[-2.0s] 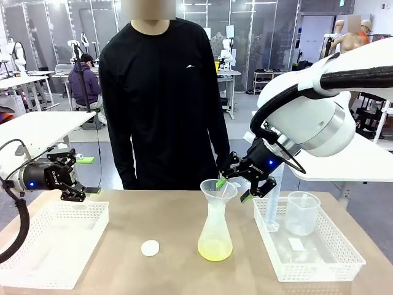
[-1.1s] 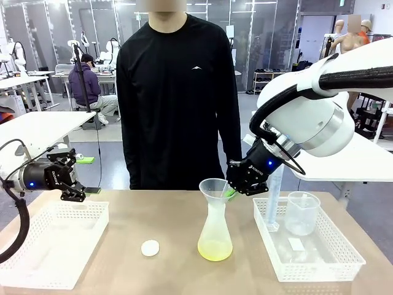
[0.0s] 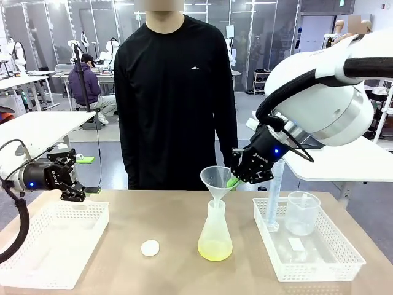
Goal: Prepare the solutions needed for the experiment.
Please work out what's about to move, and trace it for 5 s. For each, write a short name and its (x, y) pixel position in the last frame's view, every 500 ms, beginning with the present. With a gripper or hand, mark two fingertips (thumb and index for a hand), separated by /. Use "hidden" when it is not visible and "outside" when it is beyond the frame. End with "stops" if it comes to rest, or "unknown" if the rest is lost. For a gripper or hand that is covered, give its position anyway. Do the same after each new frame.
clear plastic funnel: (218, 186) (219, 174) (228, 166) (260, 165) (289, 176) (296, 198) (302, 225) (306, 245) (306, 247) stops
conical flask with yellow liquid: (215, 232) (215, 232) (215, 232) (215, 232) (215, 232) (215, 232) (213, 224) (196, 193) (195, 185) (194, 178) (188, 175)
white screw cap: (150, 248) (150, 248) (150, 248) (150, 248) (150, 248) (150, 248) (150, 248) (150, 248) (150, 248) (150, 248) (160, 210)
hand on the left: outside outside outside outside outside outside outside outside outside (156, 239)/(151, 259) (163, 203)/(160, 217)
hand on the right: outside (224, 189)/(230, 192) (225, 189)/(230, 192) (224, 188)/(229, 192) (217, 188)/(226, 195) (211, 200)/(233, 212) (204, 199)/(217, 211) (196, 158)/(194, 177) (196, 152)/(194, 170) (195, 146)/(194, 162) (191, 145)/(188, 160)
robot's right gripper: (230, 186)/(229, 185) (231, 175)/(230, 175) (238, 167)/(237, 167) (274, 165)/(273, 164) (303, 177)/(302, 177) (311, 205)/(310, 204) (316, 223)/(312, 221) (321, 226)/(301, 215) stops

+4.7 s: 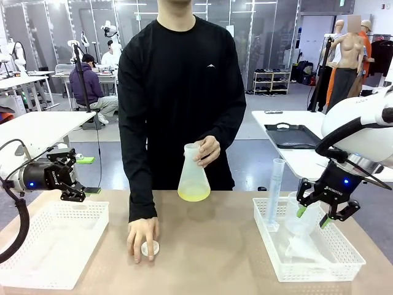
conical flask with yellow liquid: (193, 175) (184, 175) (179, 176) (182, 177) (184, 185) (181, 200) (179, 216) (177, 228) (177, 233) stops
white screw cap: (150, 248) (167, 185) (177, 147) (179, 149) (182, 157) (180, 172) (179, 188) (177, 200) (176, 206) stops
hand on the left: (156, 239)/(151, 259) (167, 178)/(165, 190) (174, 142)/(173, 148) (179, 143)/(176, 149) (186, 150)/(181, 160) (186, 166)/(179, 178) (187, 182)/(177, 195) (180, 190)/(172, 203) (164, 188)/(162, 195) (170, 185)/(170, 189) (186, 182)/(187, 186)
hand on the right: (195, 144)/(195, 159) (189, 145)/(184, 160) (184, 147)/(179, 160) (186, 147)/(182, 161) (195, 151)/(191, 164) (207, 160)/(206, 170) (219, 170)/(221, 175) (226, 177)/(230, 180) (228, 181)/(230, 184) (226, 178)/(228, 181) (224, 173)/(226, 176)
robot's left gripper: (94, 162)/(99, 189) (94, 162)/(99, 189) (94, 162)/(99, 189) (94, 162)/(99, 189) (94, 162)/(100, 189) (94, 162)/(100, 189) (94, 162)/(100, 189) (94, 162)/(100, 189) (94, 162)/(100, 189) (95, 164)/(100, 190) (104, 173)/(112, 190)
robot's right gripper: (320, 227)/(300, 216) (318, 226)/(298, 215) (288, 206)/(274, 192) (273, 197)/(267, 178) (263, 189)/(263, 168) (260, 184)/(261, 163) (259, 188)/(260, 167) stops

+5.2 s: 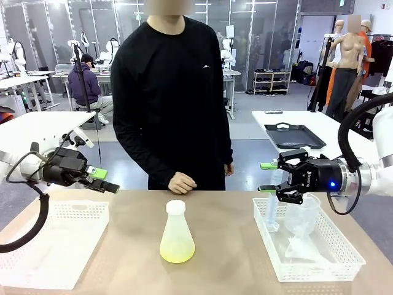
clear plastic funnel: (306, 249) (306, 249) (306, 249) (293, 233) (279, 217) (272, 192) (278, 159) (293, 134) (299, 135) stops
white perforated basket: (305, 240) (305, 240) (305, 240) (291, 225) (277, 210) (268, 186) (272, 153) (286, 130) (293, 131) stops
clear graduated cylinder: (274, 195) (274, 195) (274, 195) (266, 184) (258, 172) (254, 152) (258, 126) (269, 111) (279, 113) (281, 116) (281, 116)
clear plastic beaker: (302, 213) (302, 213) (302, 213) (291, 201) (280, 188) (274, 166) (275, 137) (285, 119) (293, 122) (295, 124) (295, 124)
hand on the left: (194, 183)/(195, 186) (230, 194)/(233, 201) (276, 226)/(282, 238) (270, 220)/(274, 230) (264, 213)/(267, 222) (263, 188)/(265, 197) (274, 153)/(274, 162) (291, 132)/(289, 139) (298, 131)/(296, 138) (300, 134)/(298, 141) (302, 134)/(300, 141)
hand on the right: (225, 172)/(227, 175) (247, 167)/(250, 171) (265, 162)/(268, 172) (261, 161)/(265, 171) (258, 161)/(263, 170) (257, 150)/(262, 157) (262, 128)/(266, 135) (273, 112)/(277, 118) (282, 115)/(286, 120) (284, 118)/(287, 123) (284, 119)/(287, 123)
robot's left gripper: (107, 177)/(118, 188) (106, 178)/(117, 190) (114, 173)/(128, 181) (140, 179)/(159, 177) (140, 180)/(158, 178) (146, 181)/(168, 172) (146, 183)/(172, 172) (147, 182)/(173, 172) (153, 191)/(173, 176) (153, 201)/(172, 185) (157, 205)/(172, 190)

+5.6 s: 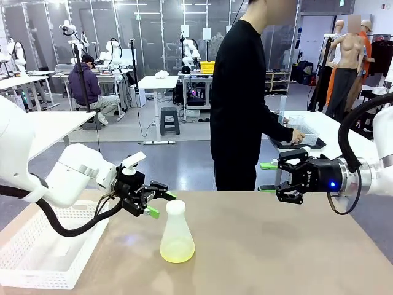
conical flask with yellow liquid: (177, 234) (177, 234) (177, 234) (177, 234) (177, 234) (176, 235) (171, 234) (167, 227) (163, 216) (137, 184) (76, 163)
white screw cap: (176, 207) (176, 207) (176, 207) (176, 207) (176, 207) (173, 210) (171, 208) (169, 199) (166, 186) (137, 153) (68, 131)
robot's left gripper: (160, 214)/(175, 199) (165, 218)/(180, 203) (168, 220)/(185, 206) (169, 222)/(188, 210) (172, 225)/(190, 214) (176, 226)/(187, 219) (181, 222)/(184, 221) (180, 222)/(186, 218) (175, 202)/(182, 199) (145, 169)/(152, 166) (85, 146)/(92, 142)

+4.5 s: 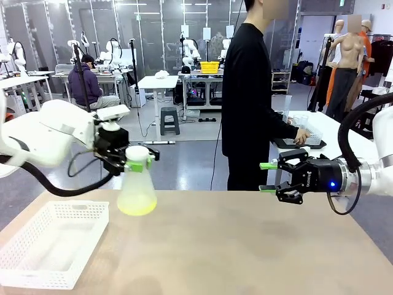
conical flask with yellow liquid: (137, 184) (76, 163) (37, 168) (35, 183) (45, 200) (55, 216) (58, 217) (61, 219) stops
white screw cap: (137, 153) (68, 131) (22, 133) (19, 149) (32, 169) (45, 189) (50, 192) (54, 194) stops
robot's left gripper: (145, 169)/(152, 166) (85, 146)/(92, 142) (39, 147)/(47, 143) (38, 164)/(45, 160) (47, 190)/(54, 186) (59, 201)/(64, 197) (67, 207)/(72, 202) (63, 210)/(75, 201) (54, 214)/(73, 199) (49, 213)/(69, 197) (49, 212)/(69, 196)

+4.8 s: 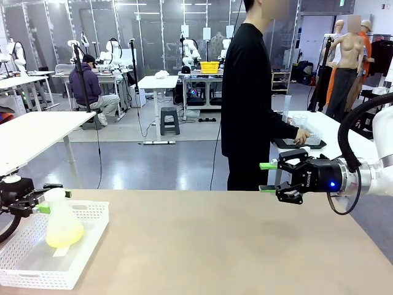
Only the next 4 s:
robot's left gripper: (49, 211)/(69, 195) (49, 212)/(69, 196) (49, 212)/(68, 196) (34, 206)/(53, 189) (20, 186)/(41, 176) (14, 177)/(37, 185) (10, 178)/(34, 189) (14, 189)/(36, 207) (25, 188)/(38, 211)

